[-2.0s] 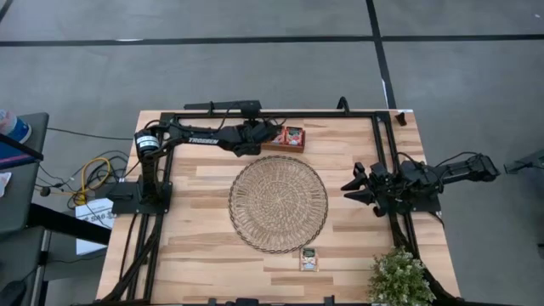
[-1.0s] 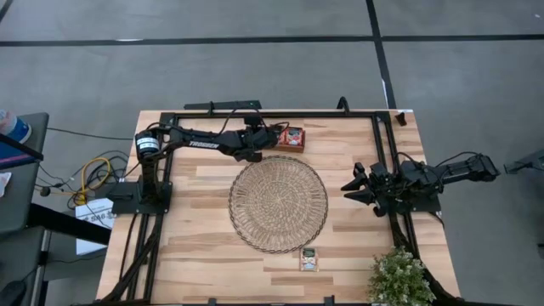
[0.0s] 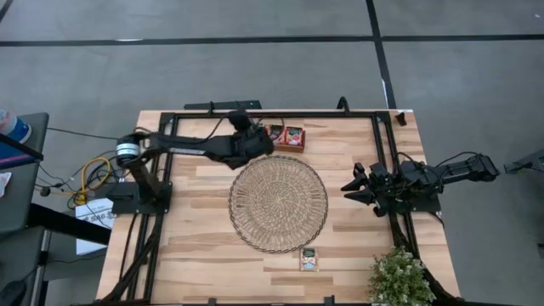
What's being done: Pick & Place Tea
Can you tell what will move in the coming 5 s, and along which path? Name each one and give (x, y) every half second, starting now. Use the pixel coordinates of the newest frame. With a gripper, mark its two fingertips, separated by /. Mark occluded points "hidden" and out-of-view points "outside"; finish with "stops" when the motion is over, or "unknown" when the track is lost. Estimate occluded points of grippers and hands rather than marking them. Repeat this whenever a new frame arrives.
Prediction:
robot's left gripper: (247, 116)/(249, 121) (242, 159)/(247, 163) (236, 182)/(240, 185) (218, 182)/(219, 183) (191, 160)/(192, 161) (183, 155)/(184, 156) (184, 158)/(185, 159) (197, 178)/(196, 179) (197, 181)/(196, 182) stops
robot's right gripper: (344, 196)/(341, 190) (344, 196)/(341, 191) (343, 197)/(341, 191) (343, 197)/(340, 191) (343, 197)/(340, 192) (343, 197)/(340, 192) (343, 197)/(340, 192) (346, 195)/(343, 190) (336, 222)/(336, 216) (323, 240)/(323, 234) (324, 253)/(325, 247)

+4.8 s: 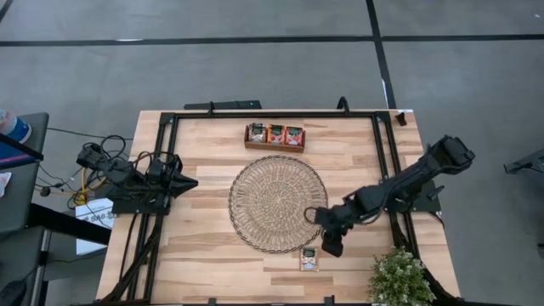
green and cream tea packet: (309, 259) (309, 259) (309, 259) (309, 259) (309, 259) hidden hidden hidden hidden hidden (320, 262)
robot's right gripper: (324, 245)/(325, 239) (317, 255)/(318, 250) (311, 254)/(312, 249) (315, 252)/(316, 247) (313, 250)/(313, 245) (319, 249)/(320, 244) (328, 252)/(329, 247) (324, 255)/(325, 249) stops

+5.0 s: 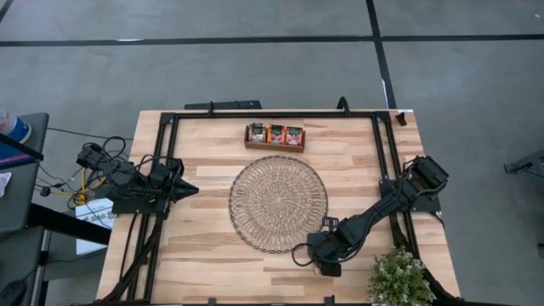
green and cream tea packet: (320, 262) (320, 262) (320, 259) (319, 255) hidden hidden hidden hidden (341, 219) (335, 218) hidden
robot's right gripper: (323, 253)/(323, 248) (323, 251)/(323, 246) (327, 248)/(327, 243) (329, 246)/(329, 244) (334, 243)/(334, 243) (338, 242)/(338, 242) (342, 235)/(342, 235) (346, 222)/(346, 222) (334, 204)/(334, 204) (338, 207)/(338, 204) (344, 213)/(346, 201)

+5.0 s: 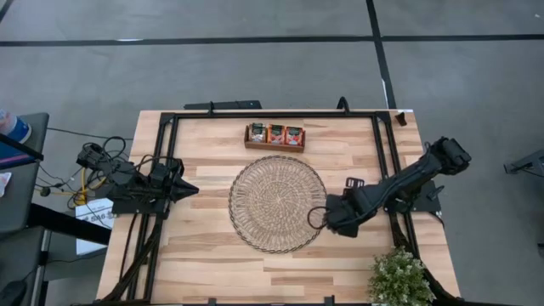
robot's left gripper: (198, 190)/(198, 191) (198, 190)/(198, 191) (198, 190)/(198, 191) (199, 189)/(198, 191) (199, 189)/(198, 191) (199, 189)/(198, 191) (199, 189)/(198, 191) (199, 190)/(198, 191) (199, 189)/(199, 190) (200, 185)/(199, 186) (195, 169)/(195, 170)
robot's right gripper: (344, 213)/(346, 201) (346, 217)/(348, 207) (346, 218)/(348, 209) (348, 217)/(350, 209) (351, 214)/(351, 213) (345, 196)/(345, 196) (317, 145)/(317, 145) (290, 124)/(290, 124) (264, 119)/(264, 119) stops

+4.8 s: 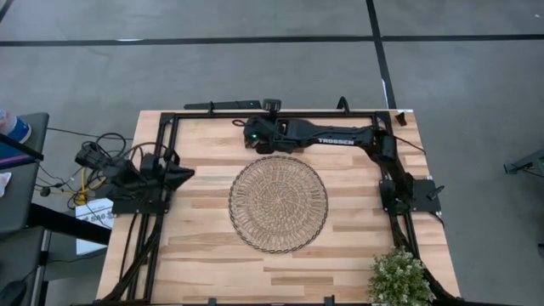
robot's left gripper: (194, 172)/(194, 173) (209, 168)/(209, 170) (225, 161)/(225, 162) (227, 158)/(228, 159) (237, 157)/(239, 162) (245, 150)/(249, 156) (246, 148)/(250, 154) (247, 148)/(251, 154) (250, 153)/(250, 153) (249, 150)/(249, 150) (259, 138)/(259, 138)
robot's right gripper: (262, 118)/(262, 118) (257, 129)/(257, 129) (258, 139)/(258, 139) (260, 141)/(260, 141) (256, 142)/(256, 142) (259, 143)/(259, 143) (258, 147)/(258, 147) (256, 151)/(256, 151) (256, 151)/(256, 151) (264, 147)/(264, 139) (301, 136)/(302, 126)

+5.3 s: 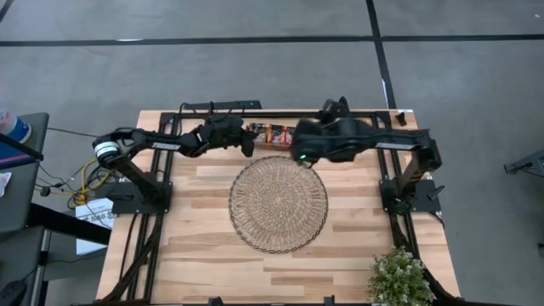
robot's right gripper: (309, 127)/(314, 117) (313, 139)/(319, 130) (319, 140)/(323, 134) (325, 149)/(328, 144) stops

